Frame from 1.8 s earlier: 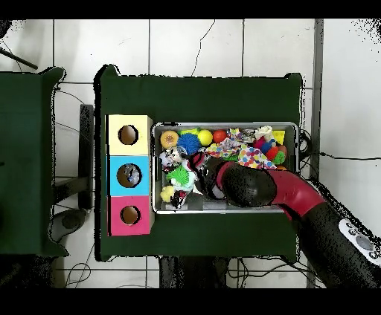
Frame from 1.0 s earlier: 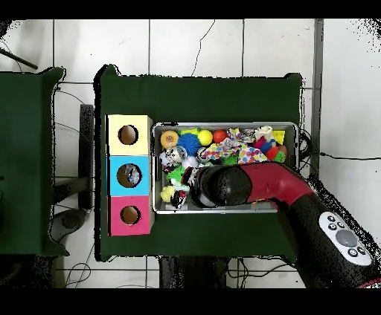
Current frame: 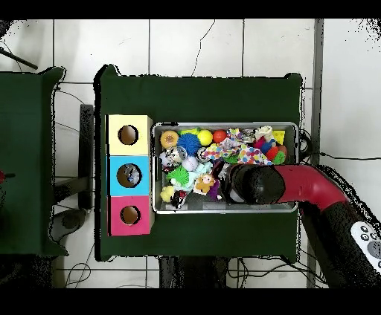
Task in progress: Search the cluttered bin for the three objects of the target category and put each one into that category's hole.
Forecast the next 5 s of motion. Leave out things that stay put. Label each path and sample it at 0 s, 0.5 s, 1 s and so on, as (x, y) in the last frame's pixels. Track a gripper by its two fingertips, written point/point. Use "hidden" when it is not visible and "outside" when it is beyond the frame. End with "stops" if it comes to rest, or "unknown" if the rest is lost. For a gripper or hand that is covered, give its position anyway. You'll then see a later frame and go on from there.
gripper: (219, 169)/(230, 174) (224, 174)/(235, 179) (230, 178)/(241, 182) (241, 178)/(251, 183) (241, 178)/(252, 183) (237, 181)/(248, 186) (241, 185)/(252, 190) (244, 188)/(254, 193) (244, 188)/(254, 193) (243, 189)/(253, 195) (243, 192)/(253, 197)

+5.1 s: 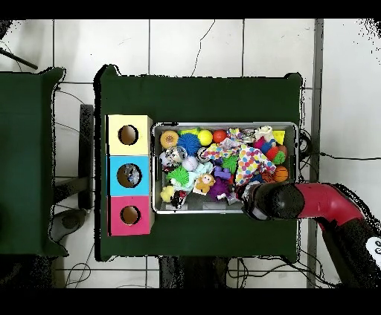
gripper: (242, 192)/(252, 197) (236, 188)/(246, 193) (236, 185)/(246, 189) (238, 187)/(249, 190) (235, 185)/(245, 188) (235, 182)/(245, 185) (232, 180)/(241, 183) stops

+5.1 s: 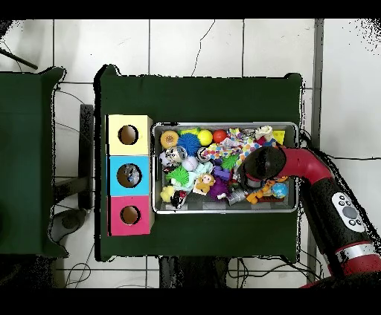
large polka-dot paper: (254, 154) (254, 153) (254, 153) (254, 152) (255, 151) (257, 148) (262, 146) (265, 145) (265, 146) (265, 148) (270, 153)
blue spiky ball: hidden hidden hidden hidden (243, 180) (243, 180) (249, 179) (250, 179) (253, 178) hidden hidden
gripper: (231, 180)/(241, 182) (231, 179)/(241, 181) (236, 177)/(237, 178) (237, 177)/(237, 177) (240, 174)/(240, 174) (245, 166)/(245, 166) (254, 160)/(254, 160) (261, 158)/(261, 158) (255, 154)/(255, 154) (244, 150)/(244, 150) (246, 152)/(246, 152)

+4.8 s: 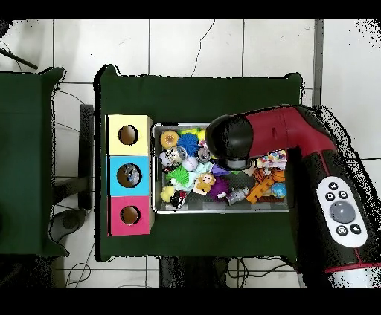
large polka-dot paper: (268, 151) (273, 156) (274, 157) (272, 156) (270, 155) (271, 155) (273, 155) (276, 155) stops
gripper: (243, 150)/(243, 150) (251, 155)/(251, 155) (256, 160)/(256, 160) (247, 160)/(247, 160) (234, 159)/(234, 159) (232, 162)/(232, 162) (231, 164)/(231, 164) (229, 163)/(229, 163) (226, 156)/(226, 156) (221, 152)/(221, 152) (219, 151)/(219, 151)

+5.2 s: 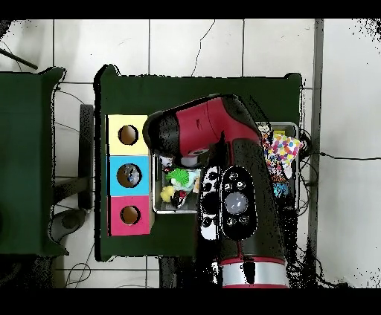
crumpled polka-dot paper: (223, 147) (223, 147) (223, 147) (227, 146) (230, 146) stops
gripper: (220, 151)/(220, 151) (219, 152)/(232, 151) (220, 152)/(233, 152) (236, 141)/(249, 143) (255, 140)/(268, 143) (245, 139)/(257, 141) (239, 137)/(251, 139) (242, 138)/(254, 139) (239, 138)/(250, 140) (237, 138)/(248, 140) (242, 138)/(250, 139)

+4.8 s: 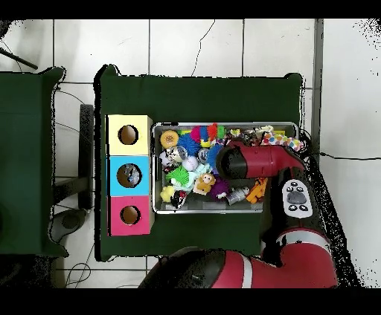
crumpled polka-dot paper: (230, 144) (231, 144) (230, 144) (222, 147) (216, 149) (215, 150) (212, 150) (211, 150) (216, 150) stops
gripper: (239, 138)/(250, 140) (249, 139)/(249, 139) (247, 139)/(247, 139) (236, 146)/(236, 146) (233, 152)/(233, 152) (236, 146)/(236, 146) (229, 146)/(229, 146) (222, 149)/(222, 149) (228, 159)/(228, 159) (232, 162)/(232, 162) (234, 164)/(235, 164)

